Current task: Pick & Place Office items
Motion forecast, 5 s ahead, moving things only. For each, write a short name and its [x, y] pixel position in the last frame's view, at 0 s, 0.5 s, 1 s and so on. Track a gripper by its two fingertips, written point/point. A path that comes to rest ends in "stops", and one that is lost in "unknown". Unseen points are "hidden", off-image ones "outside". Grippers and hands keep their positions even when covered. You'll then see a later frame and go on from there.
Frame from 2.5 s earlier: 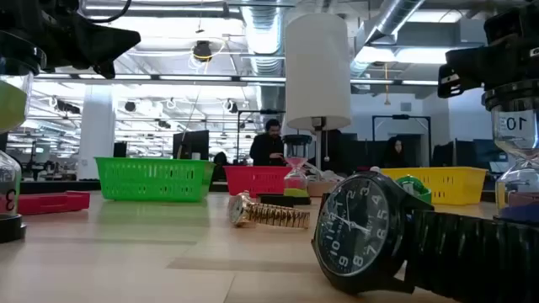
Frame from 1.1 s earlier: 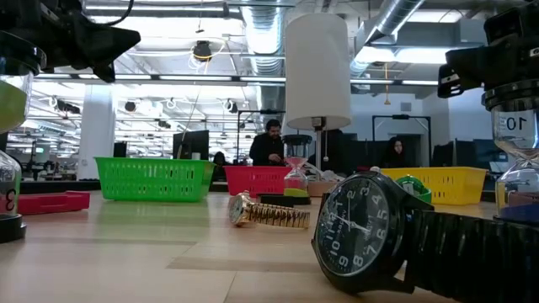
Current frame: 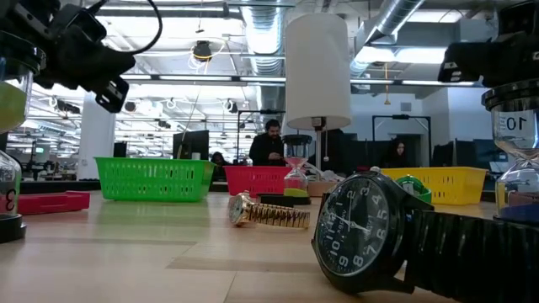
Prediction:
red stapler: [49, 203] [49, 203] [49, 203] [49, 203] [49, 203] [49, 203] [49, 203] [47, 203] [28, 204] [16, 203] [17, 200]
robot's left gripper: [134, 66]/[134, 66] [148, 2]/[148, 1] [197, 16]/[192, 6] [147, 57]/[143, 40] [77, 144]/[76, 120] [54, 190]/[63, 170] [54, 211]/[68, 193] [42, 215]/[54, 202] [14, 211]/[20, 201] [17, 211]/[17, 204] [43, 183]/[44, 175]
robot's right gripper: [449, 50]/[449, 50] [432, 30]/[432, 30] [424, 38]/[424, 38] [424, 37]/[424, 37] [424, 38]/[424, 38] [424, 38]/[424, 38] [421, 50]/[421, 50] stops

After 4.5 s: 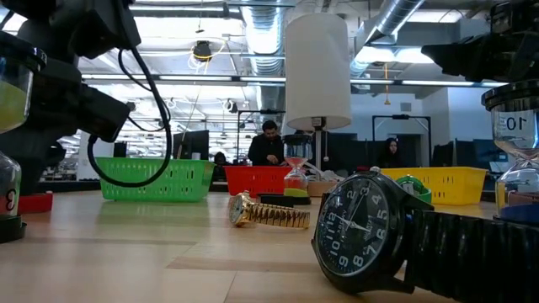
red stapler: [16, 203] [17, 200] [11, 200] [6, 200] [3, 200] [3, 200] [3, 200] [4, 200] [6, 200] [36, 185] [102, 143]
robot's left gripper: [17, 211]/[17, 204] [43, 183]/[44, 175] [3, 208]/outside [6, 180]/outside outside outside outside outside outside [16, 205]/outside [109, 145]/[102, 141]
robot's right gripper: [421, 50]/[421, 50] [421, 50]/[421, 50] [421, 51]/[421, 51] [421, 51]/[421, 51] [421, 51]/[421, 51] [421, 51]/[421, 51] [421, 51]/[421, 51] [421, 51]/[421, 51] [421, 51]/[421, 51] [422, 41]/[422, 41] [432, 14]/[432, 14]

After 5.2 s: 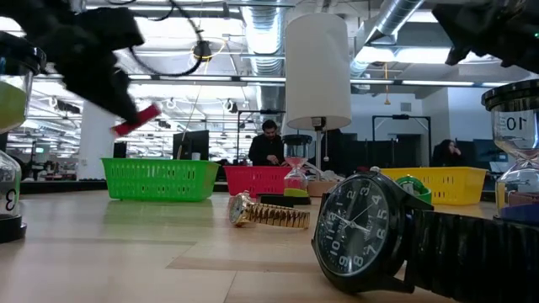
red stapler: [136, 120] [166, 147] [155, 175] hidden hidden hidden hidden hidden hidden hidden hidden
robot's left gripper: [149, 123]/[144, 122] [168, 156]/[166, 158] [162, 169]/[157, 174] [172, 159]/[167, 163] [191, 98]/[192, 95] [201, 74]/[202, 68] stops
robot's right gripper: [432, 8]/[432, 8] [414, 11]/[414, 11] [366, 40]/[366, 40] [312, 81]/[310, 87] [295, 102]/[291, 109] [277, 124]/[273, 128] [277, 132]/[274, 135] [278, 130]/[276, 134] [281, 136]/[278, 141] [281, 144]/[278, 149] [284, 148]/[281, 154]

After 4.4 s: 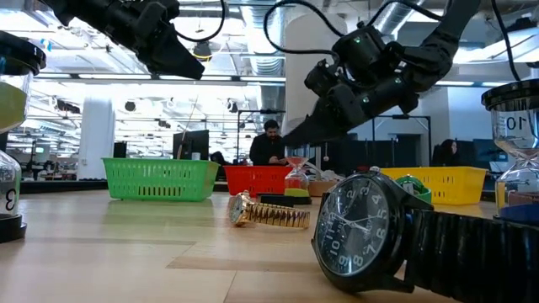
small hourglass with yellow sand: [296, 169] [296, 169] [296, 169] [295, 168] [289, 160] [273, 138] [265, 119] [265, 123] [259, 134] [247, 154] [243, 164]
robot's right gripper: [280, 142]/[278, 147] [284, 149]/[282, 155] [283, 148]/[281, 154] [279, 144]/[280, 152] [274, 138]/[277, 146] [258, 112]/[262, 120] [253, 98]/[260, 107] [253, 102]/[262, 109] [240, 114]/[250, 120] [224, 132]/[236, 135] [224, 145]/[238, 150]

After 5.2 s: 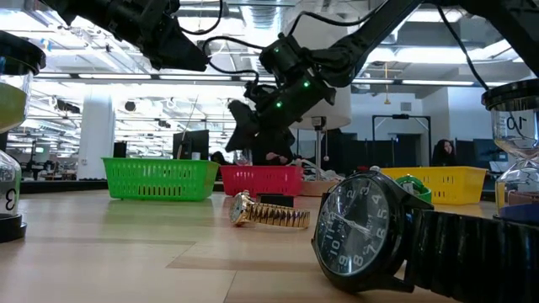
green tape dispenser: [408, 194] [408, 194] [408, 194] [408, 194] [408, 194] [405, 194] [396, 194] [394, 194] [364, 172] [362, 132] [384, 111]
robot's right gripper: [226, 150]/[241, 154] [236, 125]/[250, 129] [288, 107]/[296, 112] [343, 135]/[344, 137] [389, 191]/[379, 184] [391, 205]/[380, 199] [378, 201]/[378, 201] [379, 201]/[378, 201] [361, 182]/[360, 181] [359, 133]/[358, 133] [375, 109]/[375, 109]

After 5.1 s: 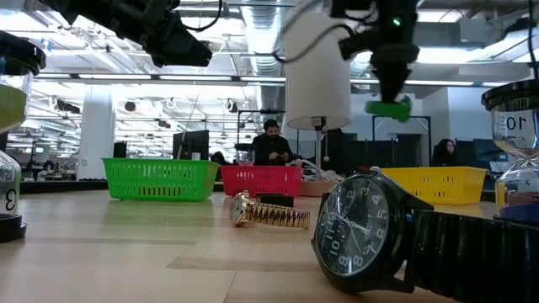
green tape dispenser: [389, 109] [419, 151] hidden hidden hidden hidden hidden hidden hidden hidden hidden
robot's left gripper: [208, 64]/[211, 58] [209, 62]/[212, 56] [209, 62]/[212, 56] [209, 62]/[212, 56] [209, 62]/[212, 55] [210, 61]/[213, 54] [214, 52]/[216, 42] [246, 46]/[241, 34] [281, 27]/[270, 23] [311, 56]/[297, 54] [294, 157]/[256, 173]
robot's right gripper: [386, 115]/[386, 115] [417, 155]/[417, 154] [428, 179]/[429, 177] [424, 178]/[425, 175] [398, 140]/[400, 138] [389, 97]/[386, 97] [378, 81]/[375, 83] [370, 97]/[369, 99] stops

